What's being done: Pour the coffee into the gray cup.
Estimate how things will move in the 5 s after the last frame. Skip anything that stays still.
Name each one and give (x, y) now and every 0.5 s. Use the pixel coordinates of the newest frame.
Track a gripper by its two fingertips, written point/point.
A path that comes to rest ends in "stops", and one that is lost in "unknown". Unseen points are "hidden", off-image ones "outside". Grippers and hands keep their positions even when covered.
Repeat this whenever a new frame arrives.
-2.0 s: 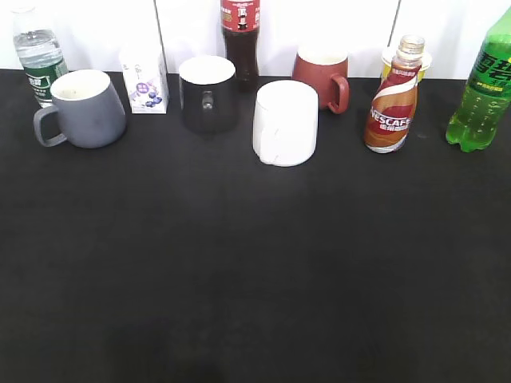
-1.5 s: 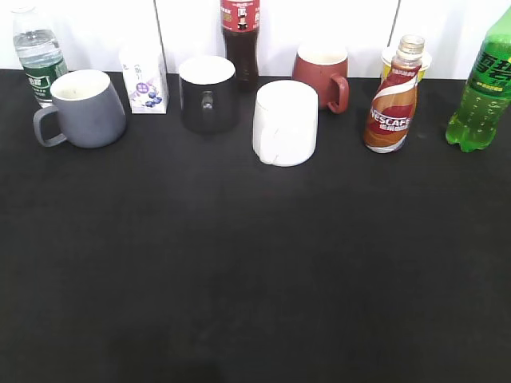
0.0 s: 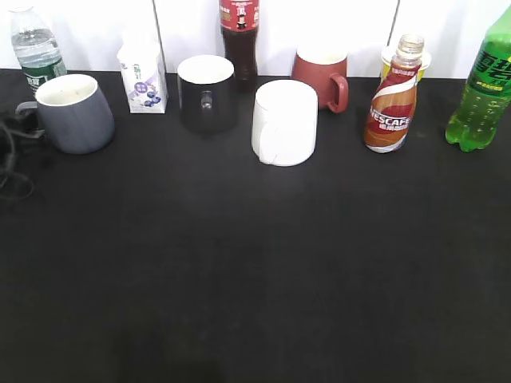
gray mug: (73, 114) (75, 110) (54, 102) (87, 129) (98, 137) (108, 146) (112, 149) (112, 149) (112, 149) (112, 149) (124, 181)
Nescafe coffee bottle: (394, 98) (394, 98) (394, 98) (394, 98) (394, 98) (394, 98) (394, 98) (394, 98) (395, 84) (397, 49) (260, 67)
robot's left gripper: (11, 120)/(34, 119) (50, 108)/(53, 108) outside/(2, 81) (77, 104)/(80, 106) (85, 111)/(87, 113) (84, 111)/(87, 113) (84, 112)/(87, 113) (84, 112)/(87, 113) (84, 112)/(86, 113) (84, 112)/(86, 113) (103, 131)/(105, 133)
robot's right gripper: outside outside outside outside outside outside (390, 132)/(436, 129) (372, 110)/(421, 111) (364, 108)/(403, 109) (374, 70)/(415, 68) (223, 107)/(263, 78)

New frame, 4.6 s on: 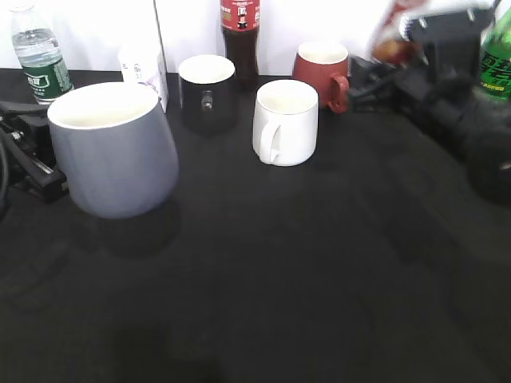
gray mug: (112, 149) (125, 186) (130, 213) (132, 228) (132, 224) (132, 220) (133, 219) (133, 219) stops
Nescafe coffee bottle: (397, 41) (252, 74) (220, 104) (215, 104) (219, 95) (223, 86) (223, 81) (222, 81) (222, 82) (222, 83) (219, 86)
robot's left gripper: (84, 112)/(86, 113) (105, 132)/(107, 134) (114, 154)/(116, 156) (121, 160)/(123, 163) (124, 151)/(126, 154) stops
robot's right gripper: (357, 64)/(398, 56) (218, 120)/(255, 85) (234, 137)/(248, 85) (236, 119)/(242, 65) (244, 95)/(249, 40) (248, 83)/(251, 27) (248, 73)/(250, 17) (248, 72)/(250, 16) (248, 72)/(248, 16) (245, 73)/(244, 17) (244, 73)/(244, 17)

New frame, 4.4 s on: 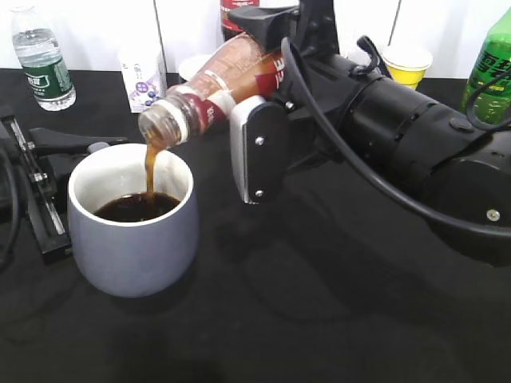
gray mug: (133, 219) (133, 215) (129, 202) (115, 157) (81, 130) (69, 117) stops
Nescafe coffee bottle: (222, 83) (220, 86) (225, 81) (252, 52) (257, 46) (257, 46) (274, 37) (338, 26) (418, 44) (390, 91) (388, 99)
robot's left gripper: (124, 148)/(126, 151) (124, 148)/(126, 151) (121, 143)/(123, 146) (93, 109)/(96, 111) (27, 112)/(30, 112) (38, 102)/(41, 103) (21, 132)/(38, 134) outside (16, 82)/(37, 88) stops
robot's right gripper: (246, 72)/(246, 17) (244, 73)/(244, 17) (235, 92)/(253, 36) (221, 79)/(264, 51) (221, 79)/(264, 52) (221, 79)/(264, 52) (221, 79)/(264, 52) (334, 12)/(382, 2) (385, 84)/(425, 80) (361, 112)/(399, 109) (370, 122)/(412, 118)

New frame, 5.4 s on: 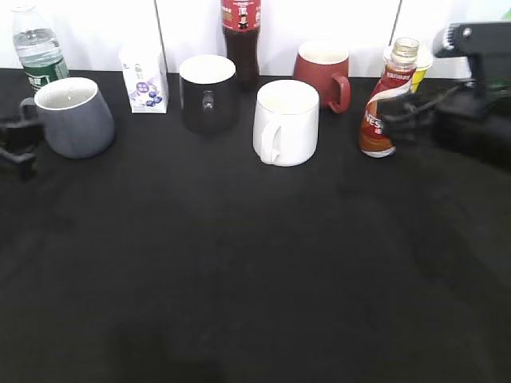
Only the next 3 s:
robot's left gripper: (19, 125)/(39, 130) outside/(20, 236) outside outside outside outside outside
robot's right gripper: (387, 109)/(435, 105) (424, 208)/(476, 199) outside outside outside outside outside

